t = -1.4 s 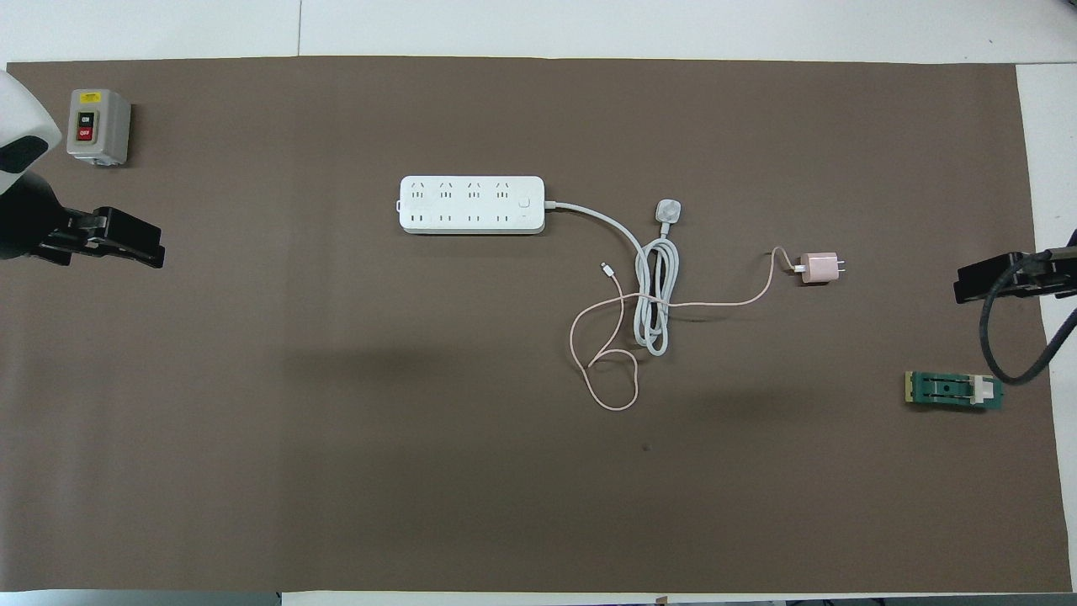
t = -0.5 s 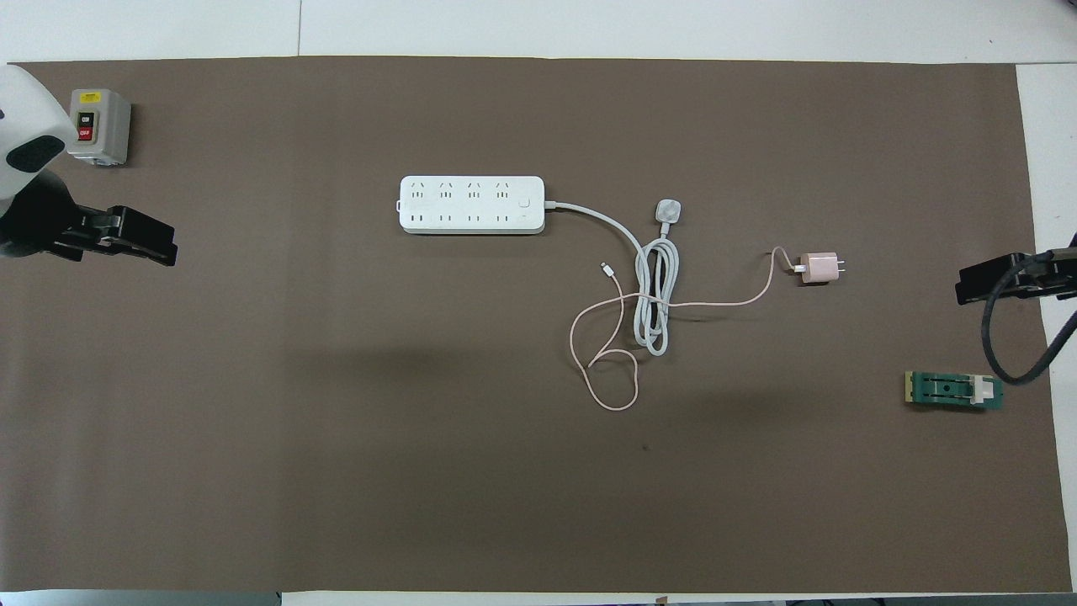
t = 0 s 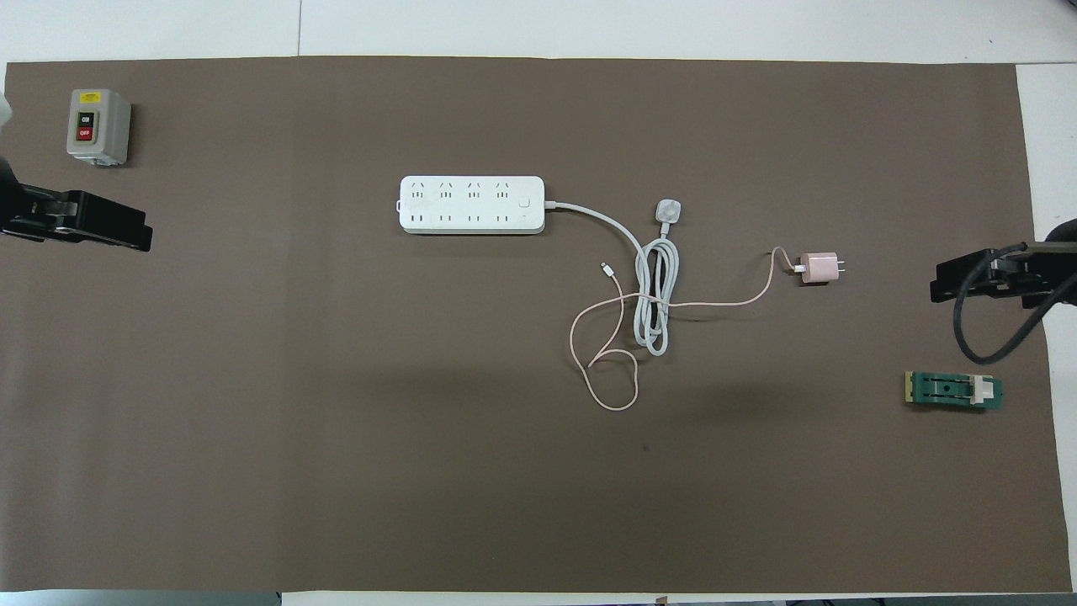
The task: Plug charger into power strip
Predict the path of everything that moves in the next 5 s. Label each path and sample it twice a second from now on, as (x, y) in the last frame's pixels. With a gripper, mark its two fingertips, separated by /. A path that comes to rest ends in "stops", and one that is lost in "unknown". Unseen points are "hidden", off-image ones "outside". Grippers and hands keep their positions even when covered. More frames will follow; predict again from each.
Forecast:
pink charger: (819, 268) (819, 268) (819, 268) (819, 268) (819, 268) (819, 268) (819, 270) (801, 252) (739, 230) (632, 224) (535, 244)
robot's left gripper: (140, 238)/(40, 231) (200, 242)/(113, 232) (294, 224)/(241, 237) (357, 156)/(346, 199) (403, 109)/(417, 152) (429, 171)/(448, 193) (446, 240)/(461, 252) (443, 250)/(447, 260) (449, 252)/(455, 274) (458, 259)/(463, 281) (460, 260)/(464, 281)
robot's right gripper: (1023, 298)/(937, 291) (918, 306)/(865, 259) (864, 299)/(844, 238) (842, 301)/(830, 242) (831, 299)/(822, 241) (825, 297)/(818, 241) (816, 285)/(812, 255) (806, 271)/(801, 239) (745, 245)/(738, 210) (631, 246)/(623, 210) (534, 262)/(527, 225)

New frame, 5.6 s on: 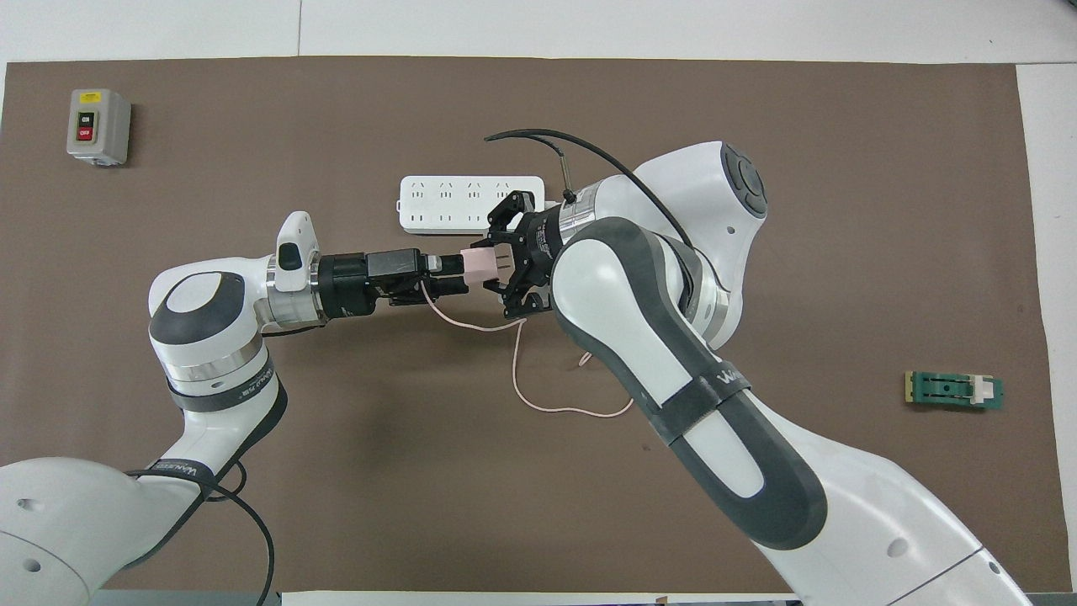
pink charger: (481, 264) (464, 266) (466, 264) (466, 263) (464, 258) (448, 232) (418, 200) (341, 173) (242, 194) (178, 210) (175, 208)
robot's left gripper: (460, 262)/(465, 281) (463, 263)/(467, 281) (464, 264)/(468, 281) (471, 266)/(473, 272) (471, 266)/(472, 270) (459, 247)/(460, 250) (441, 209)/(439, 213) (344, 168)/(337, 177) (239, 209)/(220, 217) (178, 209)/(155, 216) (188, 212)/(163, 222)
robot's right gripper: (485, 285)/(478, 248) (468, 289)/(462, 252) (470, 286)/(464, 249) (470, 284)/(464, 247) (471, 287)/(465, 242) (487, 289)/(479, 220) (560, 237)/(559, 164) (673, 222)/(670, 148) (781, 251)/(754, 180) (862, 265)/(807, 213) (952, 255)/(875, 237)

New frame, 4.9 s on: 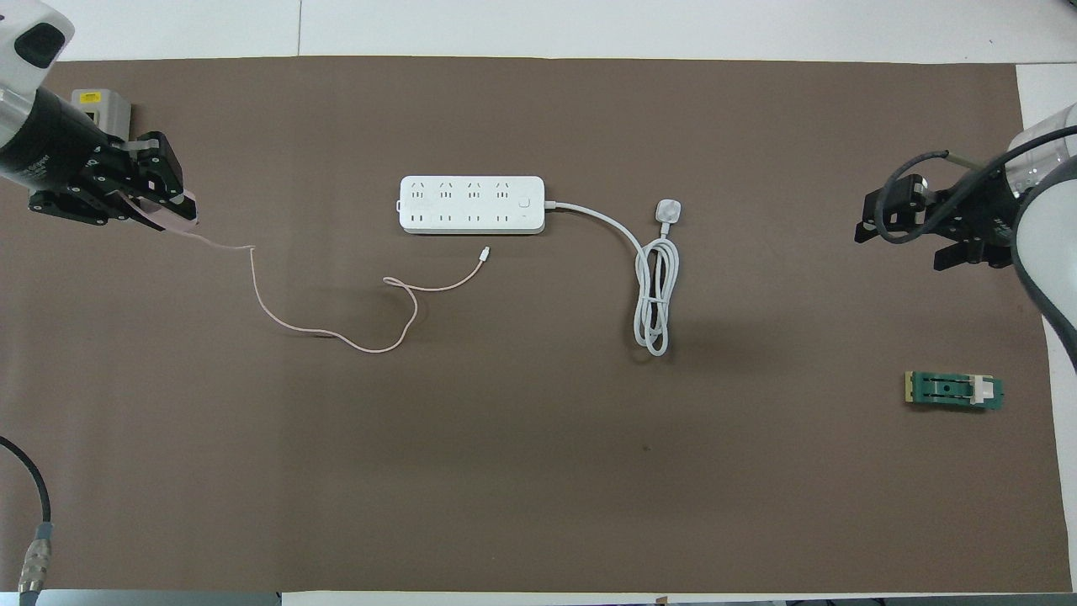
pink charger: (177, 209) (167, 203) (246, 180) (355, 185) (385, 201) (395, 236) (379, 270) (380, 253) (390, 224) (399, 217) (415, 221)
robot's left gripper: (187, 212)/(162, 221) (179, 202)/(153, 212) (265, 175)/(245, 193) (361, 180)/(354, 202) (407, 191)/(407, 211) (411, 220)/(409, 239) (373, 281)/(365, 299) (392, 256)/(386, 274) (395, 212)/(393, 232) (403, 204)/(403, 223) (421, 212)/(421, 232)
robot's right gripper: (940, 258)/(866, 235) (1035, 246)/(945, 251) (1046, 280)/(952, 290) (1043, 288)/(950, 298) stops

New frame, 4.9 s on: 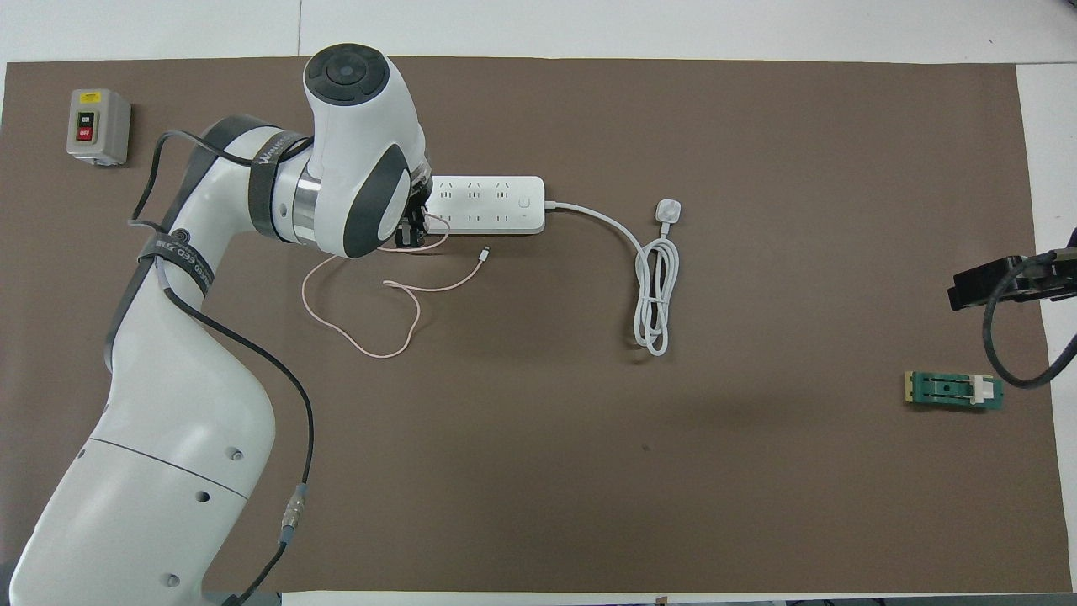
robot's left gripper: (420, 211)/(420, 231) (424, 213)/(424, 233) (422, 210)/(422, 229) (423, 203)/(423, 222) (422, 203)/(422, 222) (421, 206)/(421, 225) (421, 206)/(421, 225) (403, 195)/(403, 227) (336, 151)/(330, 215) (219, 154)/(179, 217) (115, 206)/(37, 244)

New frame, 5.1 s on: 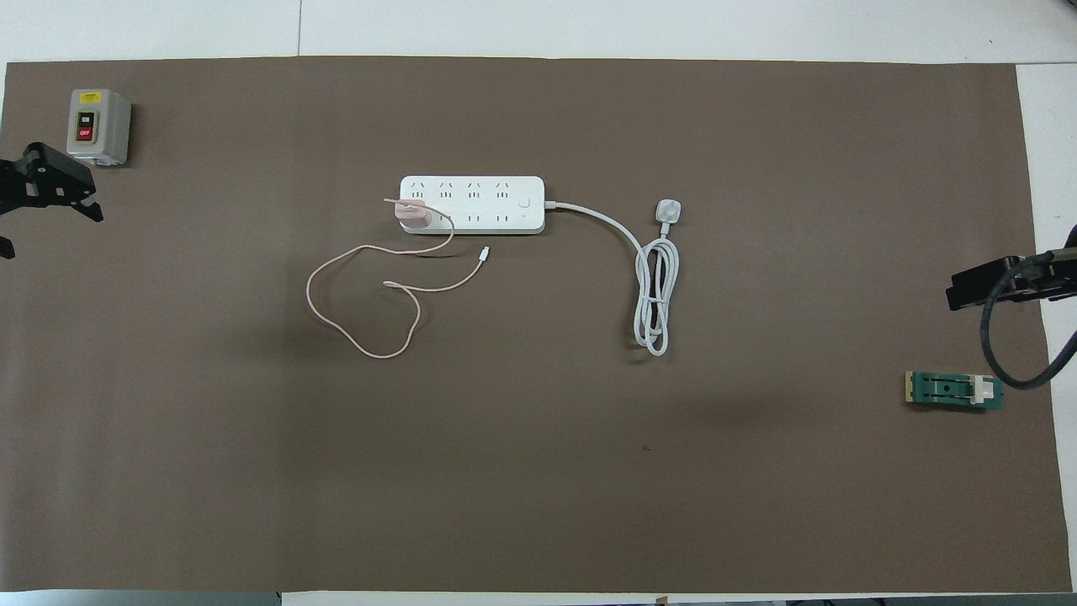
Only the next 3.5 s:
robot's left gripper: (91, 214)/(8, 249) (56, 232)/outside (87, 237)/(1, 248) (158, 284)/(76, 290) (175, 280)/(93, 283) (172, 260)/(90, 264) stops

